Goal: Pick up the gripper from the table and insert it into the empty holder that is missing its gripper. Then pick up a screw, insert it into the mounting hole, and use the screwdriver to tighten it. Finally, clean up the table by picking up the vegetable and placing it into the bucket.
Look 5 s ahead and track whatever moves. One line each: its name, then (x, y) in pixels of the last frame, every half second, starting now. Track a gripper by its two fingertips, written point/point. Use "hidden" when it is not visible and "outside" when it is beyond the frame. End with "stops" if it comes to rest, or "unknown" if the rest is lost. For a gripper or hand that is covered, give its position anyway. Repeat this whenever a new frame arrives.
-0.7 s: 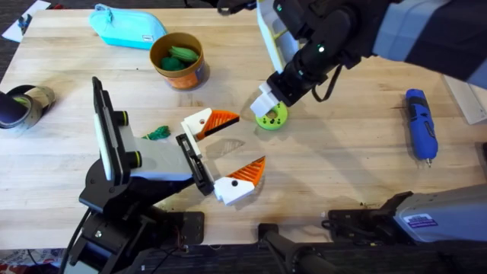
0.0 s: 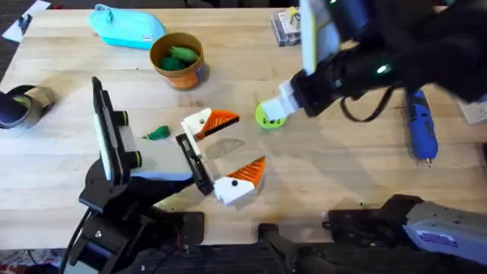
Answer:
right gripper: (275, 119)/(283, 116) (270, 118)/(276, 120) (265, 117)/(270, 123) (263, 116)/(267, 122) (264, 114)/(268, 119) (265, 112)/(268, 116) (245, 111)/(249, 114) (221, 112)/(224, 115) (204, 116)/(208, 119) stops

